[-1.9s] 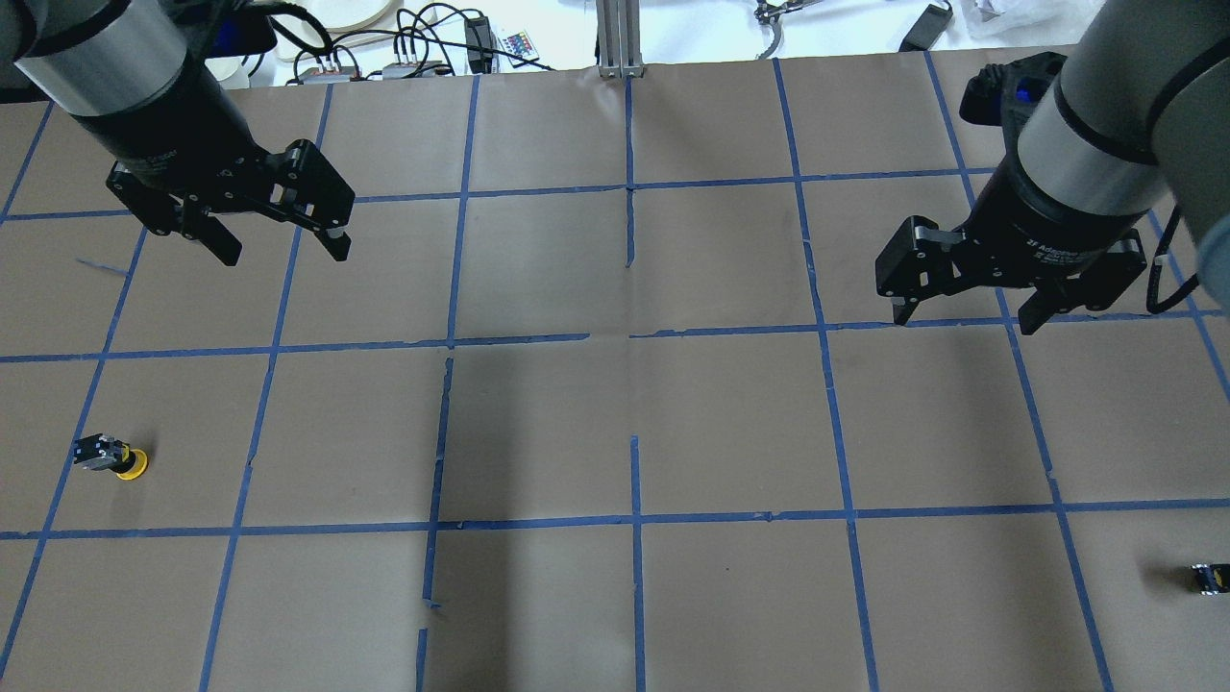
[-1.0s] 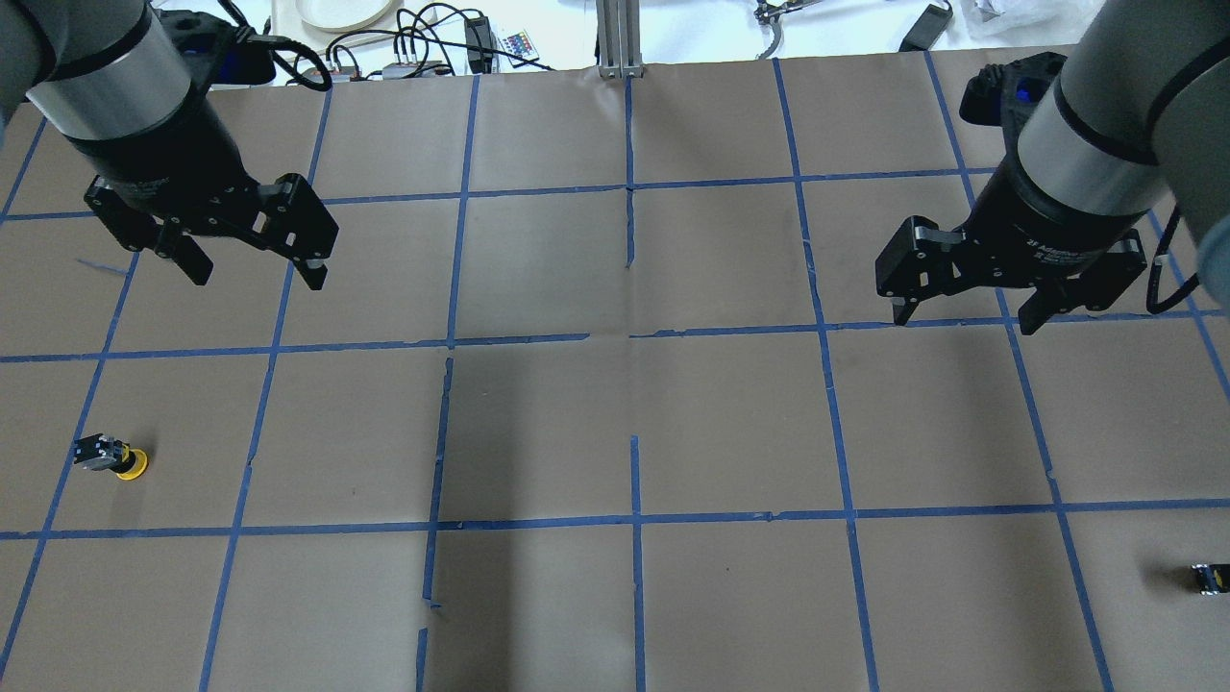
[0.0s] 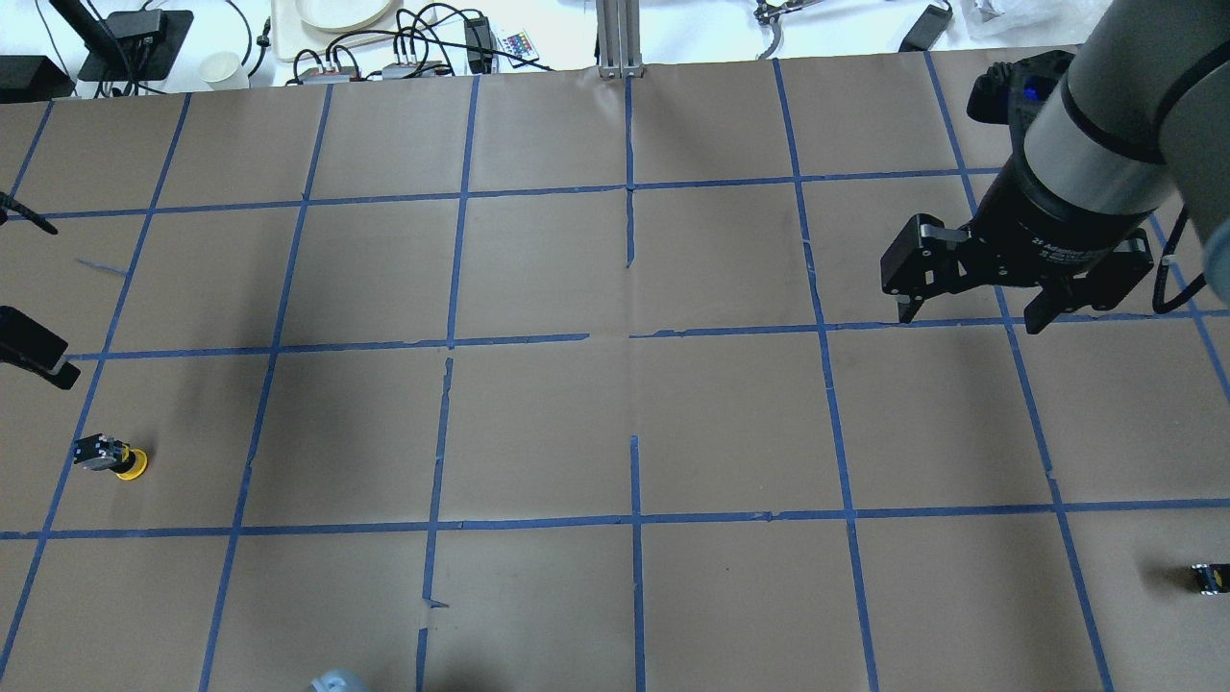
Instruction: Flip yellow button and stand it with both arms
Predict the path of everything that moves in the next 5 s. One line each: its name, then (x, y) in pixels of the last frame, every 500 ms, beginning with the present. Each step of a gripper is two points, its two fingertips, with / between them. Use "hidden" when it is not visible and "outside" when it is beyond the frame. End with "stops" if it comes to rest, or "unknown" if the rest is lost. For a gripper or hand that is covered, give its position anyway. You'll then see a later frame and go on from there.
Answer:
yellow push button: (110, 457) (110, 457) (110, 457) (110, 457) (110, 457) (110, 457) (110, 457) (110, 457) (116, 439) (162, 419) (251, 398)
robot's left gripper: outside/(66, 408) (33, 438)/(102, 437) (51, 454)/(119, 440) (56, 464)/(125, 446) (57, 464)/(124, 447) (57, 463)/(122, 447) (66, 466)/(122, 452) (76, 466)/(124, 454) (87, 446)/(118, 440) (152, 420)/(179, 415) (284, 392)/(302, 382)

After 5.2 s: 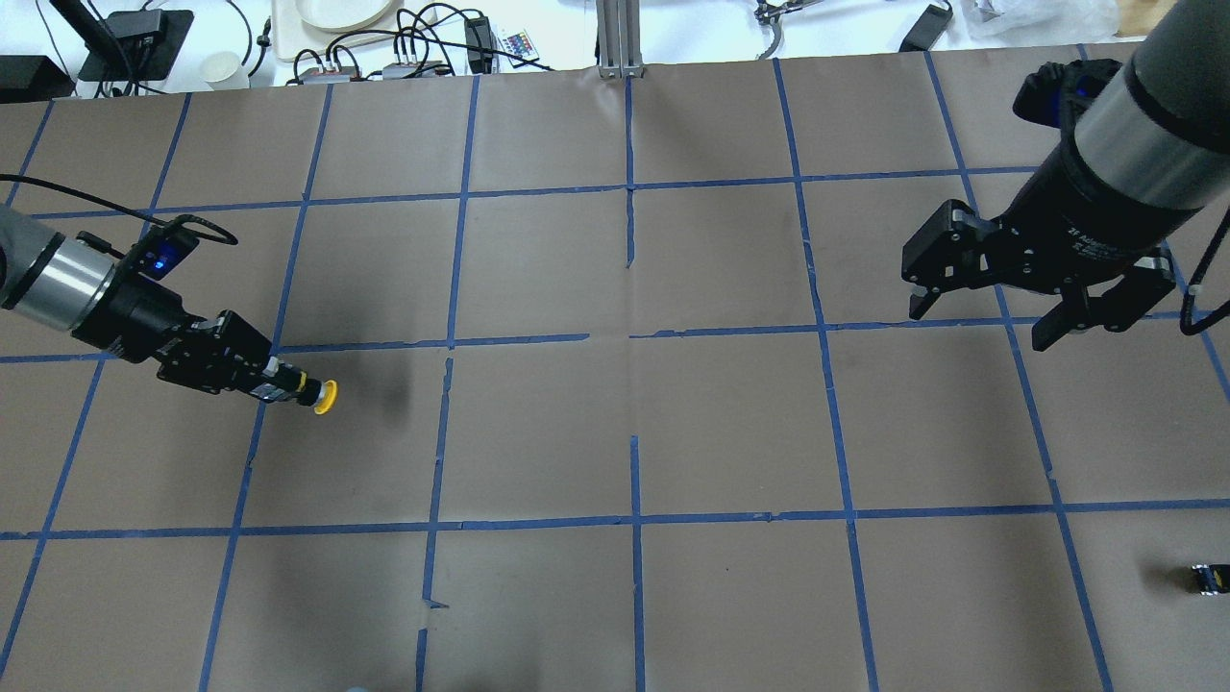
yellow push button: (298, 388) (487, 315) (620, 246) (676, 195) (728, 149) (742, 140) (742, 136) stops
robot's left gripper: (331, 381)/(347, 368) (512, 322)/(525, 303) (664, 256)/(677, 226) (712, 199)/(719, 163) (726, 174)/(732, 136) (732, 168)/(738, 131) (732, 164)/(738, 126) (730, 160)/(735, 122) (732, 153)/(736, 114) stops
robot's right gripper: (913, 295)/(1017, 342) (867, 242)/(937, 337) (809, 199)/(850, 312) (806, 167)/(832, 284) (808, 129)/(826, 250) (811, 72)/(821, 201) (801, 66)/(807, 200) (792, 82)/(800, 214) (780, 88)/(789, 220) (777, 81)/(783, 202) (769, 99)/(772, 184)

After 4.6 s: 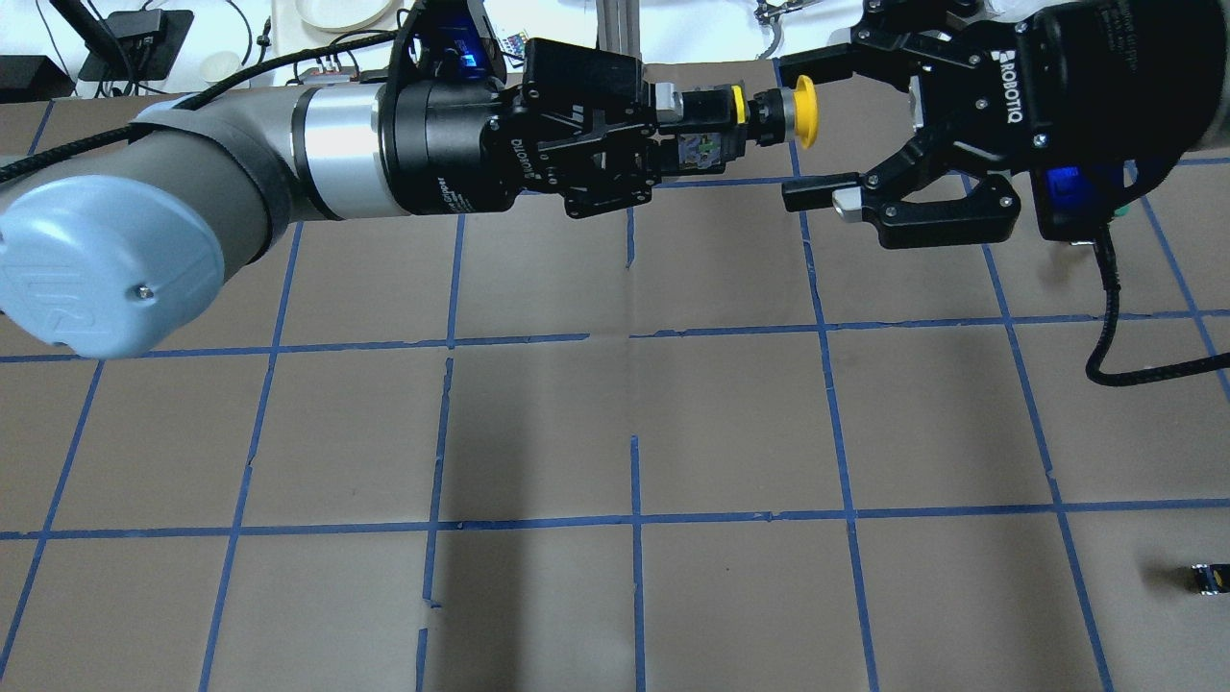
yellow push button: (738, 125) (739, 128) (740, 132) (763, 140) (833, 173) (917, 233) (1004, 299) (1090, 347) (1144, 345) (1157, 357) (1158, 362)
robot's left gripper: (729, 152)/(734, 113) (727, 151)/(731, 112) (722, 156)/(727, 98) (694, 184)/(704, 92) (611, 222)/(644, 134) (483, 234)/(564, 179) (296, 227)/(402, 221) (285, 229)/(388, 227) stops
robot's right gripper: (776, 82)/(781, 198) (766, 109)/(768, 176) (766, 113)/(767, 172) (784, 117)/(786, 175) (855, 153)/(865, 206) (915, 221)/(942, 264) (1004, 303)/(1048, 322) (1086, 329)/(1122, 323) (1151, 339)/(1171, 315) (1175, 365)/(1185, 335) (1190, 380)/(1195, 349)

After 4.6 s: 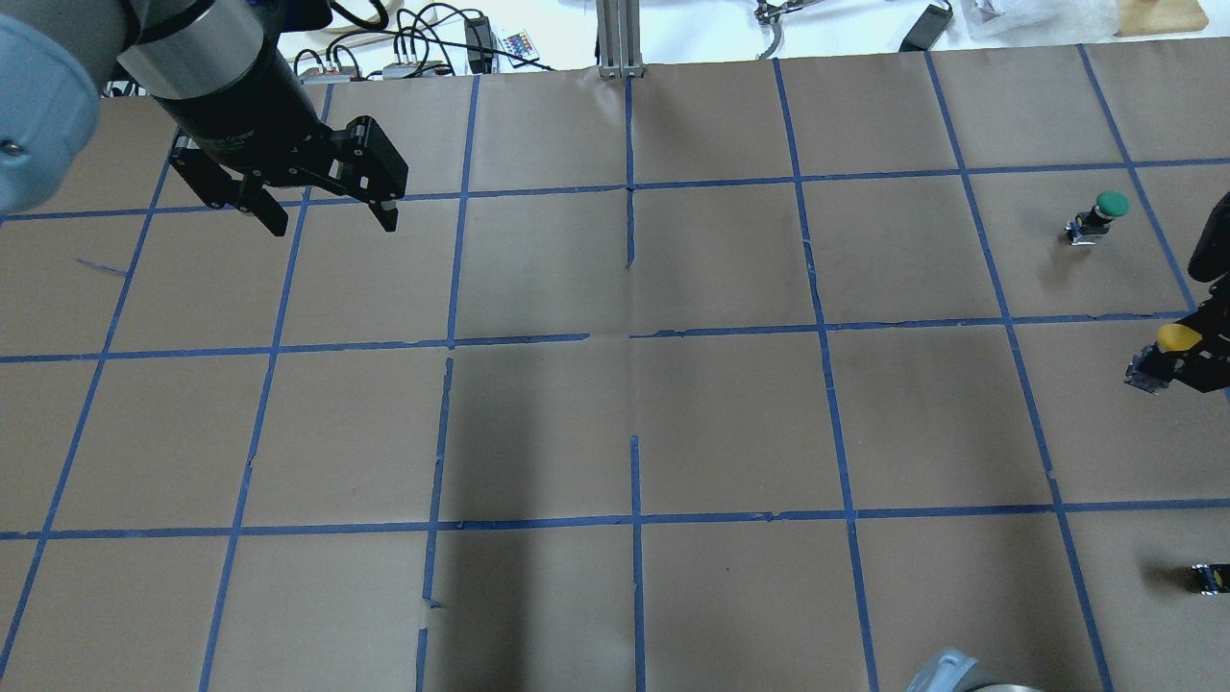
robot's right gripper: (1179, 369)/(1188, 338) (1188, 382)/(1191, 351) (1178, 382)/(1177, 351) (1168, 377)/(1166, 346) (1158, 372)/(1157, 341) (1157, 382)/(1155, 331) (1176, 378)/(1179, 308) (1192, 360)/(1228, 298) (1135, 324)/(1215, 295) (1027, 280)/(1133, 287) (891, 291)/(1004, 306)

